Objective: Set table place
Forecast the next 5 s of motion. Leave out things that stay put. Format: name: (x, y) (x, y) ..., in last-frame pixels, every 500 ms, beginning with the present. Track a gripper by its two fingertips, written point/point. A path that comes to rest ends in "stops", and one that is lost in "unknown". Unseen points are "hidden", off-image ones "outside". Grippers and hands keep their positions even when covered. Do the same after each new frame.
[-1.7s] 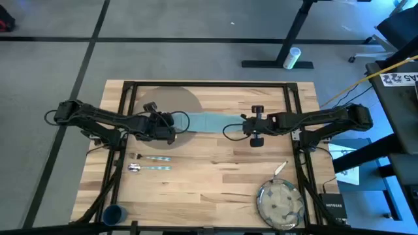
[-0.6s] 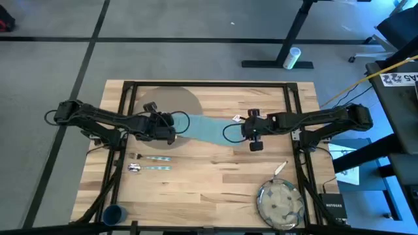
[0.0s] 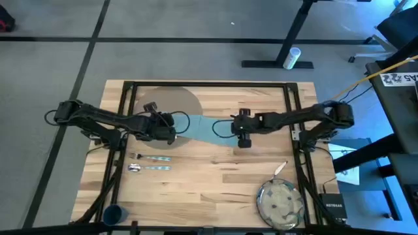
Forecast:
light blue cloth napkin: (204, 129) (204, 129) (204, 129) (204, 129) (204, 129) (204, 128) (205, 127) (205, 123) (203, 110) (201, 106) (197, 114)
left gripper: (166, 116)/(166, 118) (166, 116)/(166, 118) (166, 116)/(166, 118) (166, 116)/(166, 118) (166, 116)/(166, 118) (166, 116)/(166, 118) (166, 116)/(166, 118) (165, 114)/(165, 116) (162, 102)/(162, 103) (159, 96)/(159, 98) (155, 97)/(155, 99)
right gripper: (233, 119)/(233, 134) (232, 118)/(232, 134) (232, 119)/(232, 133) (232, 120)/(232, 132) (232, 120)/(232, 131) (233, 120)/(233, 125) (235, 119)/(235, 121) (239, 113)/(239, 115) (243, 106)/(243, 108) (243, 107)/(247, 110) (238, 118)/(248, 120)

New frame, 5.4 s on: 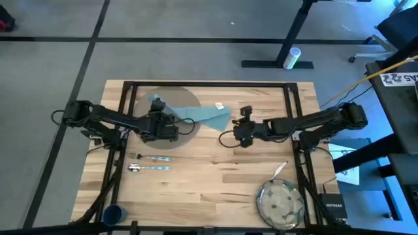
light blue cloth napkin: (195, 114) (195, 114) (195, 114) (194, 114) (198, 120) (205, 143) (211, 161) (210, 162) (208, 148) (208, 134) (209, 128)
left gripper: (155, 98)/(155, 100) (155, 98)/(155, 100) (154, 98)/(154, 100) (154, 98)/(154, 100) (161, 102)/(161, 104) (166, 126)/(166, 128) (169, 148)/(168, 150) (166, 159)/(166, 161) (168, 146)/(168, 148) (170, 134)/(169, 136) (172, 131)/(171, 133)
right gripper: (233, 121)/(238, 128) (224, 121)/(230, 128) (221, 114)/(225, 123) (224, 112)/(225, 114) (231, 114)/(232, 116) (240, 136)/(241, 137) (247, 153)/(249, 154) (249, 151)/(251, 152) (250, 138)/(252, 139) (249, 127)/(250, 129) (247, 123)/(248, 125)

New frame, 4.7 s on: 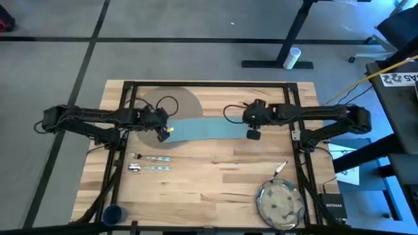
light blue cloth napkin: (208, 129) (209, 128) (209, 128) (211, 133) (213, 140) (214, 141) (213, 140) (212, 136) stops
round gray placemat: (168, 117) (168, 117) (168, 117) (171, 125) (175, 135) (174, 136) (173, 134) (173, 134) (175, 133) (175, 129) (174, 127)
left gripper: (170, 130)/(170, 132) (172, 132)/(171, 134) (174, 134)/(173, 136) (176, 144)/(175, 146) (178, 154)/(176, 156) (177, 149)/(174, 151) (173, 140)/(171, 141) (173, 139)/(171, 141) (175, 137)/(173, 138) (176, 132)/(174, 134) (177, 127)/(175, 128)
right gripper: (248, 123)/(249, 125) (246, 123)/(247, 125) (244, 124)/(244, 126) (243, 123)/(244, 125) (243, 122)/(243, 124) (240, 126)/(240, 128) (240, 127)/(241, 129) (223, 128)/(223, 130) (204, 140)/(205, 142) (198, 145)/(198, 147) (197, 144)/(197, 146)

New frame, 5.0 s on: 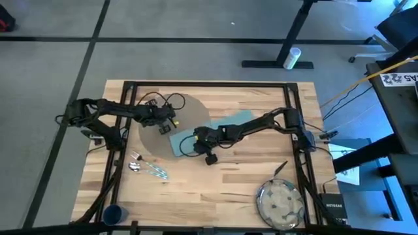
light blue cloth napkin: (212, 134) (217, 144) (223, 147) (224, 148) (224, 148) (224, 148) (224, 148) (219, 148) stops
right gripper: (197, 144)/(197, 146) (204, 159)/(205, 161) (216, 161)/(217, 163) (221, 148)/(221, 150) (226, 129)/(227, 131) (234, 120)/(235, 122) (234, 118)/(235, 120) (230, 117)/(231, 119) (225, 125)/(226, 127) (222, 140)/(222, 142) (219, 160)/(220, 162)

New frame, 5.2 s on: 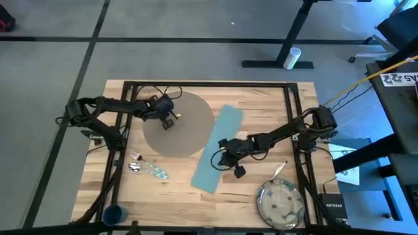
light blue cloth napkin: (217, 148) (221, 148) (227, 146) (230, 145) (232, 145) (232, 145) (232, 145) (232, 145) (232, 145) (232, 143) (232, 137)
left gripper: (178, 119)/(176, 120) (178, 117)/(176, 118) (178, 117)/(176, 118) (178, 119)/(176, 120) (179, 121)/(177, 122) (180, 131)/(178, 132) (180, 141)/(179, 143) (180, 144)/(179, 146) (180, 146)/(178, 148) (179, 148)/(178, 150) (179, 152)/(177, 154)
right gripper: (218, 163)/(219, 164) (226, 161)/(227, 163) (234, 159)/(234, 161) (235, 159)/(236, 161) (236, 158)/(237, 160) (232, 172)/(236, 173) (229, 185)/(235, 187) (229, 187)/(235, 188) (230, 186)/(234, 187) (231, 177)/(233, 177) (228, 156)/(230, 156)

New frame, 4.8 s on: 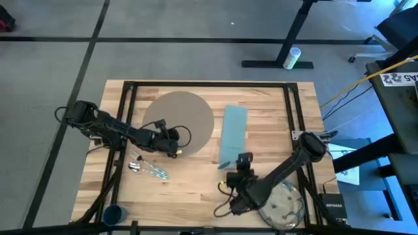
light blue cloth napkin: (233, 140) (232, 133) (233, 127) (233, 126) (234, 125) stops
left gripper: (179, 151)/(178, 153) (178, 154)/(177, 156) (178, 153)/(177, 155) (178, 153)/(177, 155) (178, 153)/(177, 155) (179, 153)/(178, 155) (181, 153)/(180, 155) (187, 145)/(186, 147) (195, 127)/(193, 128) (201, 117)/(200, 118) (215, 114)/(213, 116)
right gripper: (230, 164)/(232, 165) (225, 142)/(227, 143) (229, 122)/(231, 123) (229, 116)/(231, 116) (232, 108)/(234, 108) (231, 107)/(237, 108) (229, 112)/(237, 113) (230, 127)/(239, 128) (235, 140)/(244, 140) (237, 135)/(244, 135) (235, 134)/(239, 138)

